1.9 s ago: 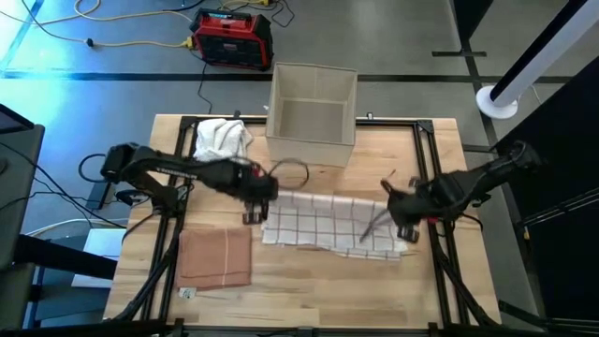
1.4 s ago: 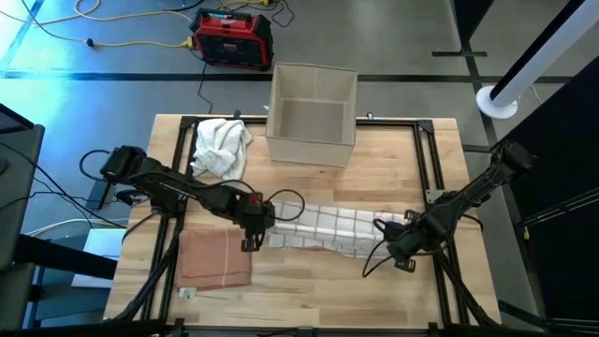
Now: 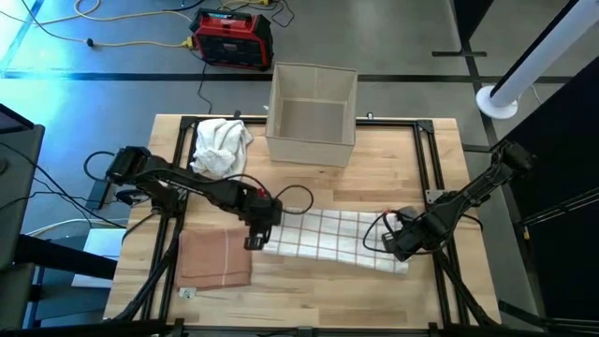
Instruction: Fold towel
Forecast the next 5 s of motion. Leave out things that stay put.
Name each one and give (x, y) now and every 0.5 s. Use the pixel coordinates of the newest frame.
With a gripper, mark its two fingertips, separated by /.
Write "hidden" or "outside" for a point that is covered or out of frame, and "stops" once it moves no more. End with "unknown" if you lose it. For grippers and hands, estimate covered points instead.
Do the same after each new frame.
white checked towel: (336, 238) (336, 238) (328, 234) (321, 231) (314, 227) (313, 227) (313, 228) (314, 229) (315, 230) (316, 231) (323, 227)
robot's left gripper: (267, 229)/(267, 230) (268, 231)/(268, 231) (277, 225)/(277, 225) (285, 225)/(285, 225) (287, 224)/(287, 224) (285, 220)/(285, 220) (284, 218)/(284, 218) (286, 231)/(286, 231) (287, 221)/(287, 221) (284, 218)/(284, 218) (276, 216)/(276, 216)
robot's right gripper: (402, 242)/(408, 241) (398, 236)/(413, 235) (407, 238)/(407, 238) (366, 230)/(366, 230) (303, 215)/(303, 215) (300, 218)/(308, 213) (333, 227)/(338, 223) (329, 243)/(329, 243) (339, 233)/(339, 233) (339, 210)/(339, 210) (348, 208)/(348, 208)

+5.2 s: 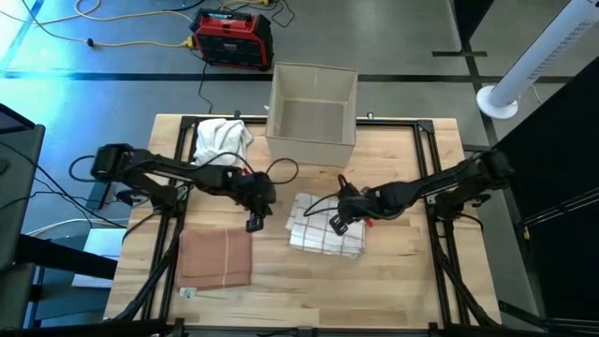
white checked towel: (327, 226) (344, 231) (390, 239) (395, 244) stops
off-white striped towel: (222, 148) (222, 148) (222, 148) (222, 148) (222, 148) (222, 148) (222, 148) (224, 154) (238, 178) (257, 185) (277, 192)
robot's left gripper: (271, 214)/(271, 214) (259, 215)/(259, 215) (257, 216)/(257, 216) (258, 209)/(258, 209) (222, 166)/(222, 166) (210, 156)/(213, 163) (218, 155)/(222, 163) (226, 161)/(226, 161) (230, 167)/(230, 167) (281, 149)/(281, 149) (275, 162)/(275, 162)
robot's right gripper: (338, 212)/(338, 212) (360, 233)/(360, 233) (410, 238)/(410, 238) (391, 245)/(391, 245) (376, 215)/(376, 215) (375, 212)/(375, 212) (375, 210)/(375, 210) (374, 207)/(374, 207) stops

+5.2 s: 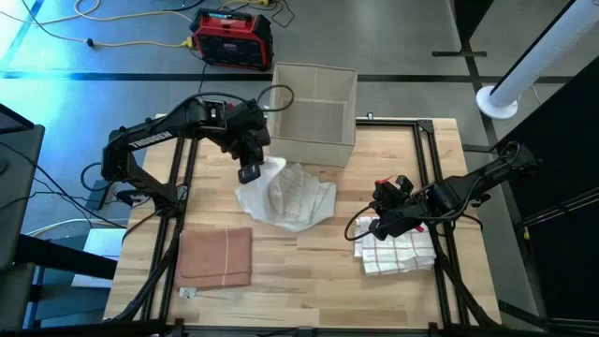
off-white striped towel: (286, 195) (281, 195) (275, 196) (275, 196) (275, 196) (290, 213) (286, 219) (280, 218) (276, 214) (282, 224) (294, 240)
robot's left gripper: (261, 163)/(261, 163) (241, 154)/(244, 164) (274, 188)/(273, 201) (285, 205)/(286, 217) (282, 210)/(283, 220) (284, 214)/(284, 215) (247, 203)/(247, 203) (220, 187)/(220, 188) (216, 183)/(216, 184) (230, 226)/(230, 226) (241, 219)/(241, 219)
robot's right gripper: (370, 205)/(370, 205) (365, 209)/(365, 209) (358, 199)/(358, 199) (359, 199)/(359, 199) (364, 198)/(364, 198) (363, 202)/(363, 202) (353, 207)/(353, 207) (332, 220)/(333, 220) (327, 217)/(330, 212) (304, 214)/(306, 209) (330, 257)/(330, 257)

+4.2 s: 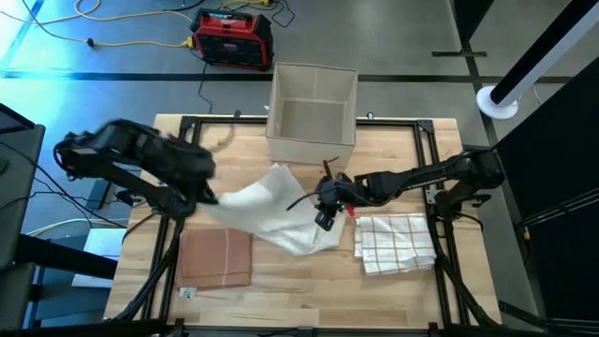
off-white striped towel: (275, 213) (287, 230) (299, 247) (299, 247) (299, 247) (299, 246) (304, 218) (312, 184) (321, 192) (318, 213) (342, 247)
robot's left gripper: (218, 205)/(218, 205) (233, 228)/(233, 228) (242, 217)/(242, 217) (249, 218)/(249, 218) (249, 217)/(249, 217) (247, 213)/(247, 213) (234, 152)/(234, 152) (214, 120)/(214, 120) (161, 125)/(160, 125) (141, 166)/(141, 166) (129, 200)/(127, 202)
robot's right gripper: (315, 208)/(318, 202) (312, 219)/(312, 218) (335, 240)/(335, 240) (342, 203)/(343, 199) (328, 212)/(334, 200) (330, 209)/(330, 209) (348, 158)/(348, 158) (382, 133)/(382, 133) (454, 185)/(454, 185) (506, 243)/(506, 243) (571, 281)/(571, 281)

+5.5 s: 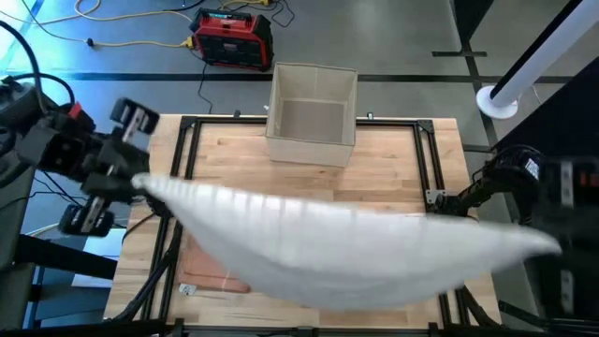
off-white striped towel: (339, 247) (324, 193) (323, 188) (322, 223) (309, 281) (321, 250) (327, 224) (328, 211) (330, 196) (327, 208) (324, 232)
robot's left gripper: (154, 184)/(154, 185) (226, 118)/(226, 118) (236, 105)/(236, 105) (186, 186)/(186, 186) (152, 234)/(152, 234) (220, 166)/(220, 166) (269, 130)/(269, 130) (281, 103)/(281, 103) (276, 71)/(276, 71) (265, 119)/(265, 119) (255, 203)/(255, 203)
robot's right gripper: (537, 242)/(537, 242) (448, 103)/(448, 103) (421, 121)/(421, 121) (476, 253)/(476, 253) (481, 320)/(481, 320) (432, 161)/(432, 161) (407, 142)/(407, 142) (407, 145)/(407, 145) (426, 121)/(426, 121) (411, 161)/(411, 161) (398, 228)/(398, 228)

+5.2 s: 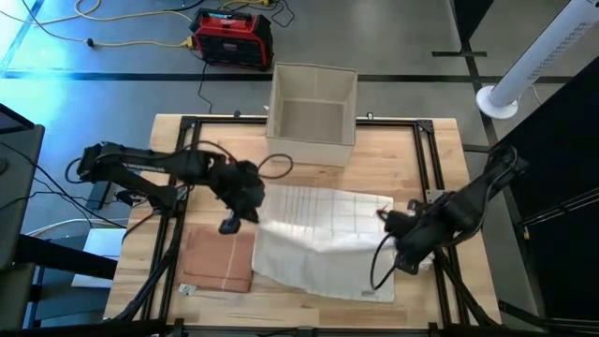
robot's left gripper: (259, 221)/(259, 221) (265, 226)/(265, 226) (256, 248)/(254, 252) (263, 232)/(263, 239) (261, 236)/(261, 237) (247, 273)/(247, 273) (262, 238)/(262, 238) (246, 283)/(246, 283) (260, 225)/(260, 225) (265, 188)/(266, 189) (264, 183)/(267, 189)
robot's right gripper: (396, 242)/(396, 242) (388, 265)/(388, 265) (396, 289)/(396, 286) (395, 295)/(396, 287) (379, 276)/(379, 275) (379, 274)/(379, 274) (382, 272)/(382, 272) (383, 272)/(383, 272) (386, 243)/(386, 243) (390, 200)/(392, 199) (386, 200)/(391, 194)

